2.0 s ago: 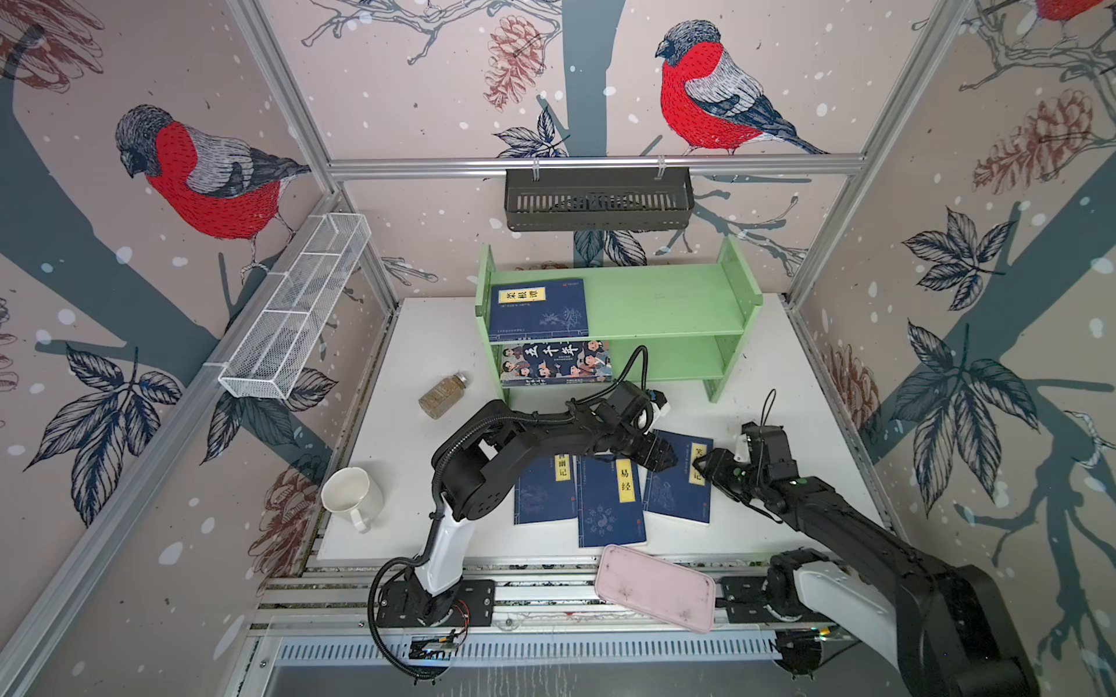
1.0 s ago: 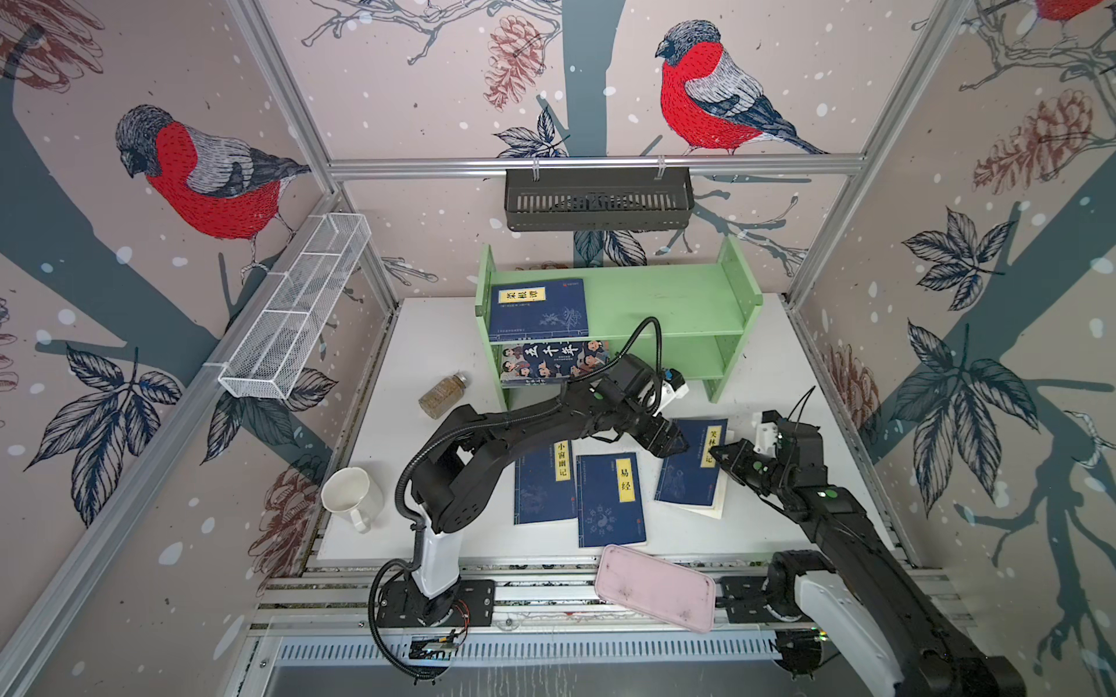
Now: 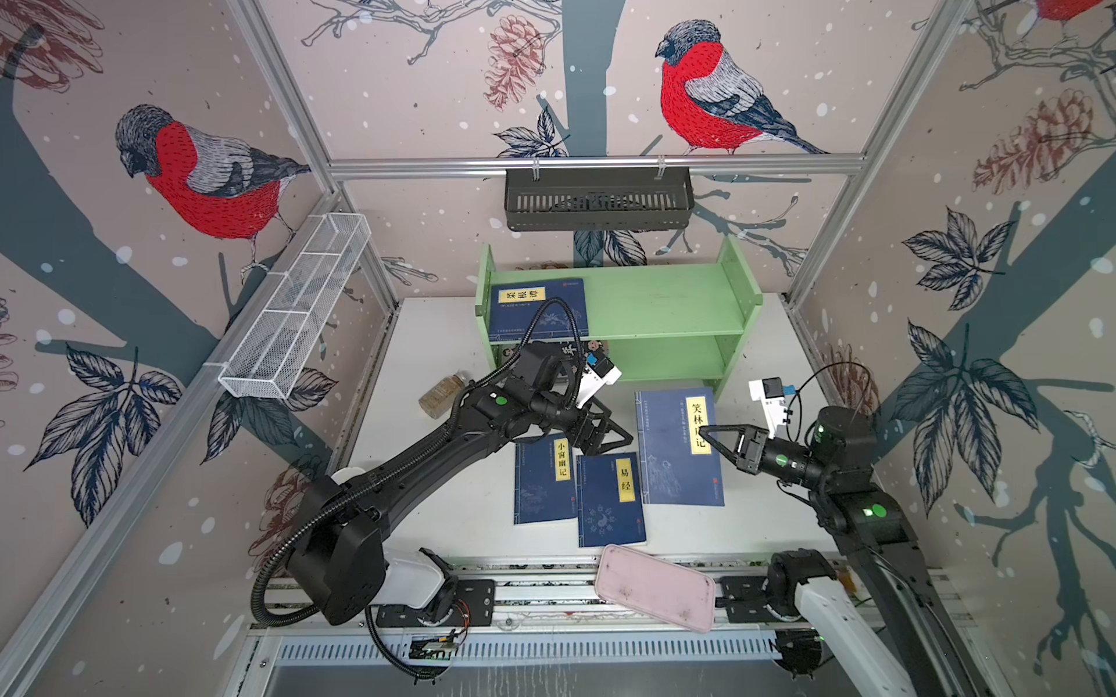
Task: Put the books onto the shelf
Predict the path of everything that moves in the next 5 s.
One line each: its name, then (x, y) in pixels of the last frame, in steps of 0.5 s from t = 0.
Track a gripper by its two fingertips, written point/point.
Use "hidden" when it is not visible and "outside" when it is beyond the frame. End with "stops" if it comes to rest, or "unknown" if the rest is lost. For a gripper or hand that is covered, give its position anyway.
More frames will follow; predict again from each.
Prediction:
blue book with four-character label: (680, 446) (660, 441) (640, 409) (607, 339) (588, 307) (582, 308) (581, 310) (581, 322) (575, 332) (567, 327) (569, 311)
robot's left gripper: (611, 414)/(631, 440) (630, 413)/(639, 427) (626, 395)/(628, 398) (580, 312)/(582, 315) (547, 286)/(547, 286) (547, 296)/(547, 296) (544, 300)/(547, 302) (544, 326)/(551, 331) (550, 340)/(551, 341) (540, 328)/(541, 328) (530, 321)/(538, 322)
robot's right gripper: (701, 429)/(701, 429) (678, 428)/(678, 427) (676, 402)/(687, 397) (697, 370)/(708, 361) (635, 362)/(640, 355) (608, 345)/(611, 340) (607, 326)/(607, 325) (615, 341)/(614, 340) (609, 349)/(610, 343) (606, 350)/(606, 347) (598, 331)/(598, 331)

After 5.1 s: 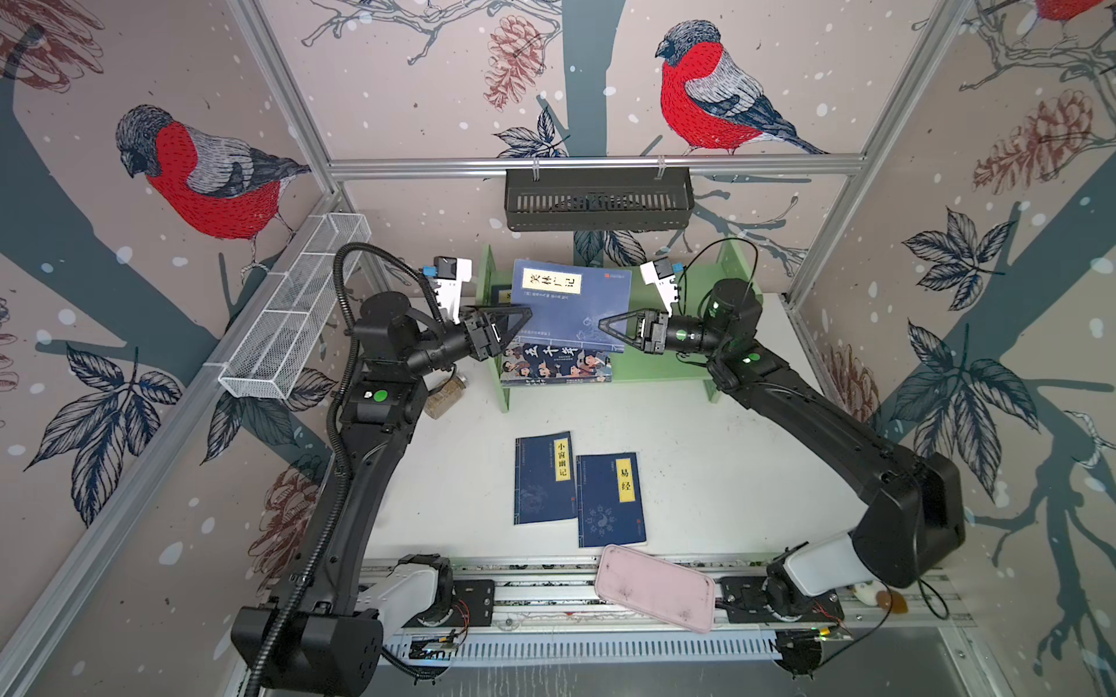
blue book with four-character label: (570, 307) (560, 301) (556, 300) (555, 302) (552, 304) (548, 306) (544, 308) stops
robot's left gripper: (515, 308)/(529, 311) (497, 303)/(519, 309) (503, 308)/(524, 313) (504, 311)/(525, 316) (503, 314)/(525, 322) (503, 315)/(525, 323) (497, 312)/(521, 321) (472, 302)/(504, 315) (460, 328)/(492, 343) (463, 347)/(495, 361) (461, 341)/(493, 354)
robot's right gripper: (601, 323)/(601, 322) (587, 312)/(588, 313) (578, 308)/(581, 311) (582, 302)/(591, 307) (587, 301)/(597, 304) (585, 305)/(592, 306) (581, 306)/(588, 307) (579, 306)/(586, 308) (576, 307)/(585, 309) (588, 304)/(599, 307) (601, 322)/(610, 324)

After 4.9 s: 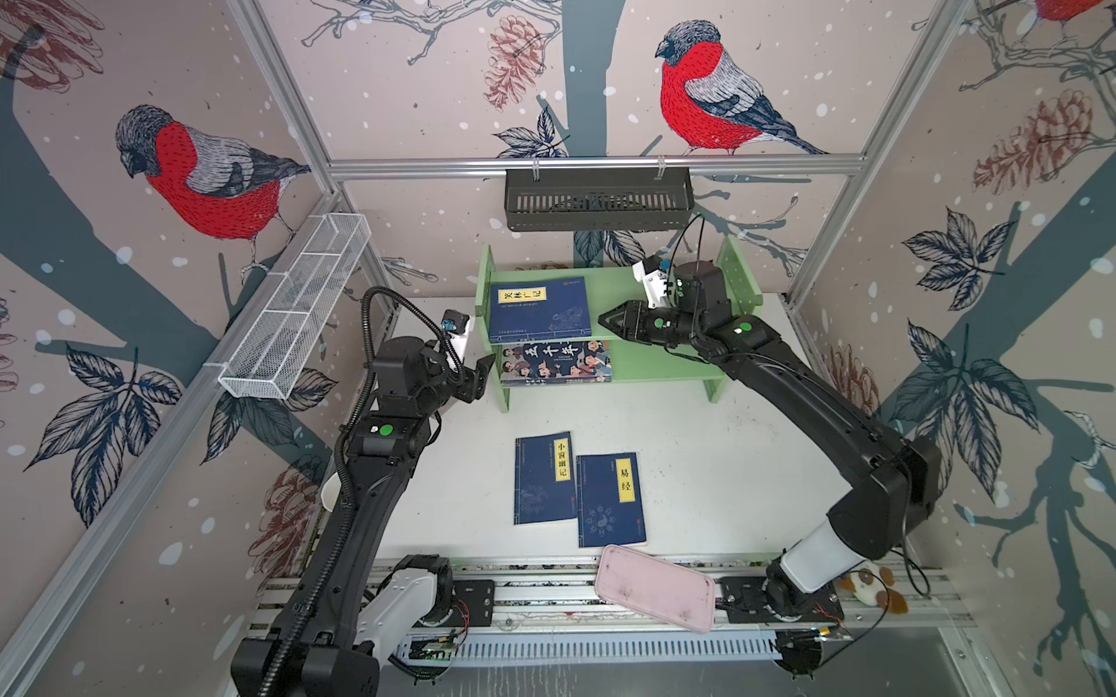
robot's right gripper: (600, 319)/(609, 321) (601, 322)/(609, 324) (598, 323)/(607, 325) (592, 326)/(601, 328) (585, 323)/(593, 325) (582, 319)/(589, 321) (581, 315)/(588, 317) (581, 314)/(587, 316) (579, 315)/(587, 316) (579, 315)/(588, 317) (612, 305)/(621, 307)

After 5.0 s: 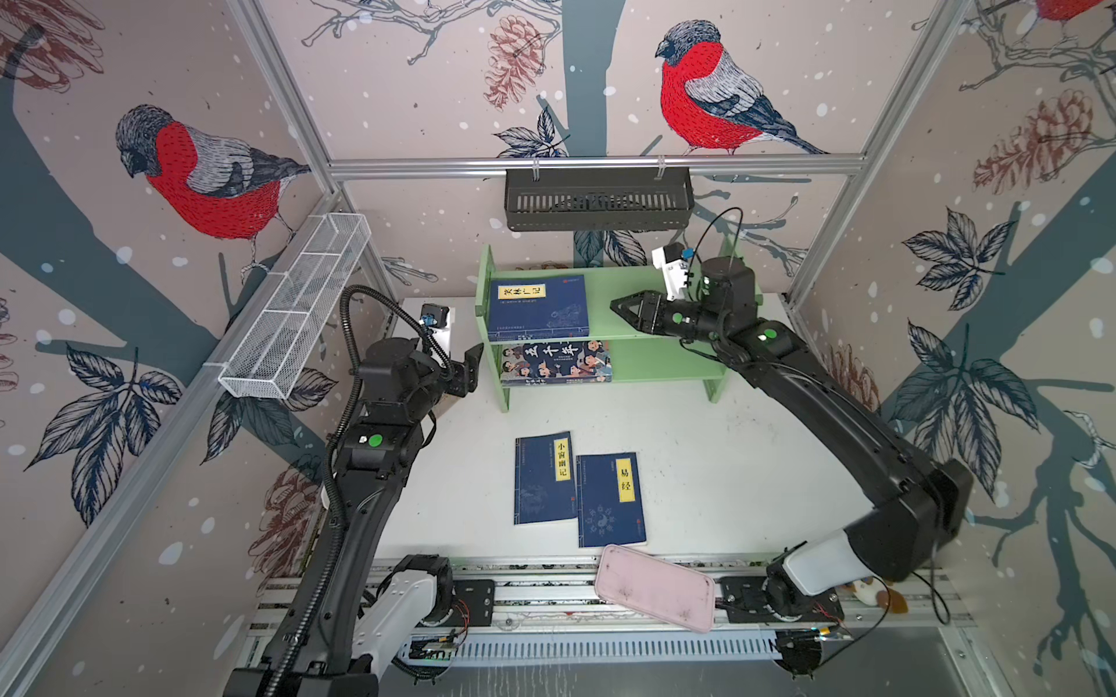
robot's left gripper: (445, 337)/(481, 346) (508, 392)/(530, 405) (532, 416)/(549, 423) (537, 417)/(553, 423) (541, 423)/(557, 429) (568, 456)/(585, 464) (576, 494)/(594, 499) (579, 501)/(597, 504) (581, 499)/(601, 504) (582, 508)/(601, 513) (592, 498)/(610, 506)
robot's right gripper: (612, 305)/(621, 307) (644, 425)/(657, 424) (636, 483)/(652, 485) (631, 497)/(643, 499) (637, 486)/(638, 486) (655, 460)/(662, 462) (653, 457)/(665, 461) (647, 463)/(661, 467) (643, 472)/(658, 475) (640, 473)/(656, 477) (645, 480)/(662, 484)

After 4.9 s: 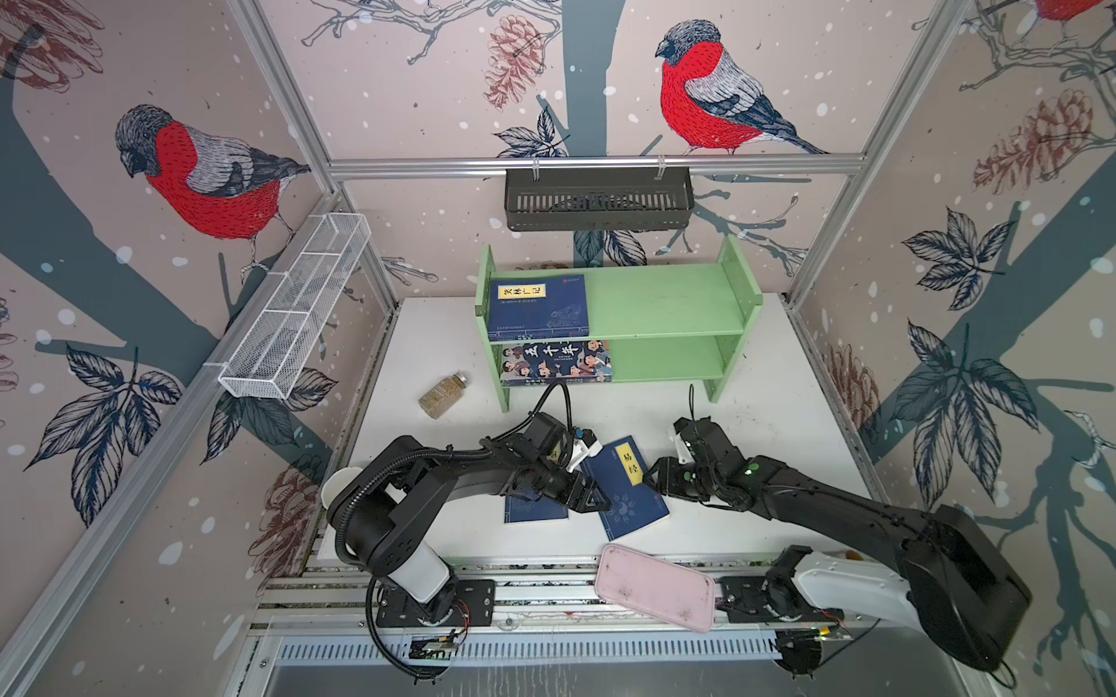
blue book with two-character label: (624, 486) (629, 483) (633, 479) (637, 473) (641, 468) (643, 453) (637, 444) (626, 443) (605, 450) (602, 420) (590, 351)
robot's left gripper: (592, 500)/(610, 508) (597, 487)/(616, 496) (594, 491)/(613, 500) (604, 483)/(622, 492) (602, 478)/(622, 490) (596, 440)/(613, 463) (573, 430)/(585, 454) (577, 420)/(587, 443) (582, 420)/(585, 431) (582, 399)/(583, 403) (555, 306)/(558, 308)
robot's right gripper: (644, 479)/(661, 483) (653, 484)/(671, 490) (653, 480)/(670, 486) (646, 479)/(658, 483) (655, 477)/(658, 478) (659, 461)/(661, 462) (655, 451)/(657, 451) (642, 448)/(643, 447) (626, 454)/(627, 452) (635, 413)/(645, 405) (676, 373)/(690, 366)

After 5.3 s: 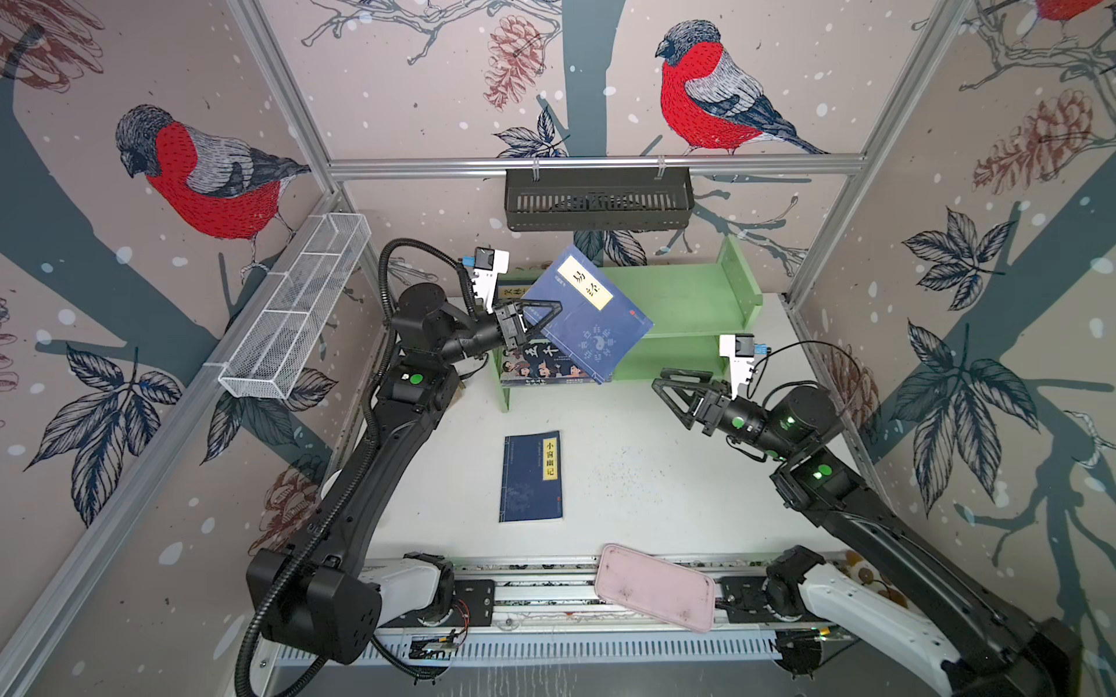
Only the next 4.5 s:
blue book with two-character label: (584, 314) (587, 309) (585, 317) (586, 309) (580, 314) (565, 322) (557, 319) (553, 315) (569, 302) (581, 290)
robot's left gripper: (557, 304)/(559, 304) (556, 299)/(557, 299) (555, 311)/(556, 311) (552, 316)/(554, 315) (539, 317)/(546, 321) (542, 328)/(542, 329) (528, 321)/(529, 321) (525, 319)/(526, 319) (510, 308)/(523, 311) (484, 284)/(506, 289)
robot's right gripper: (655, 381)/(662, 371) (625, 368)/(631, 360) (611, 360)/(614, 353) (611, 335)/(612, 334) (605, 327)/(605, 327) (605, 346)/(603, 340) (601, 343)/(599, 341) (592, 334)/(591, 334) (610, 321)/(610, 320) (623, 309)/(623, 309)

